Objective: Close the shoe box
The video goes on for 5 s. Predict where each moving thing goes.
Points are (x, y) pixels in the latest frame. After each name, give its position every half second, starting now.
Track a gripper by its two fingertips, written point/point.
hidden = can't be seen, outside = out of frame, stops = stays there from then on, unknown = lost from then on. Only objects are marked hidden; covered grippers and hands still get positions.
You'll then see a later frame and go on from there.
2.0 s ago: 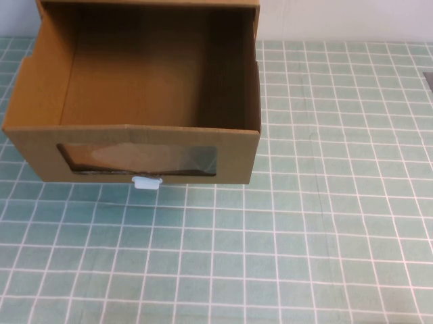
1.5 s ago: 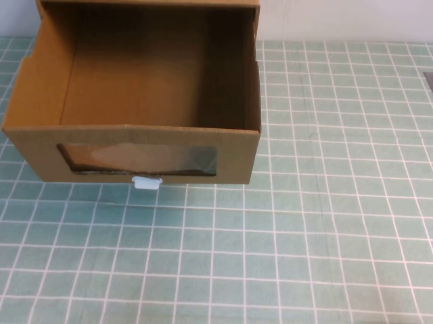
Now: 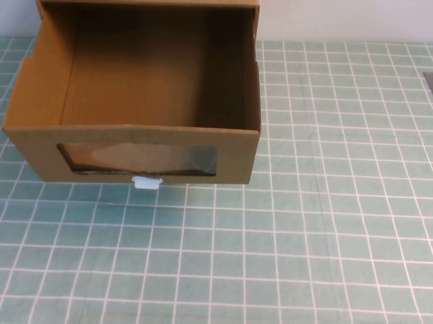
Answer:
brown cardboard shoe box drawer: (137, 95) (137, 95) (137, 95) (137, 95) (137, 95) (137, 95) (139, 84) (144, 66) (150, 55) (152, 52) (151, 46)
right gripper: outside outside (256, 157)/(258, 147) (225, 172)/(228, 163) (173, 197)/(176, 190) (145, 196)/(149, 192) (145, 154)/(149, 150) (155, 102)/(159, 98) (167, 75)/(171, 71) (155, 67)/(159, 63) (151, 53)/(155, 48)

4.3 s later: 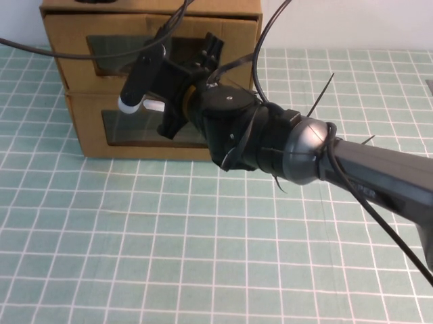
brown cardboard shoe box drawer: (153, 55) (151, 47) stops
right gripper: (170, 70)/(175, 65) (131, 63)/(135, 59) (236, 28)/(240, 22) outside outside outside outside outside outside outside outside

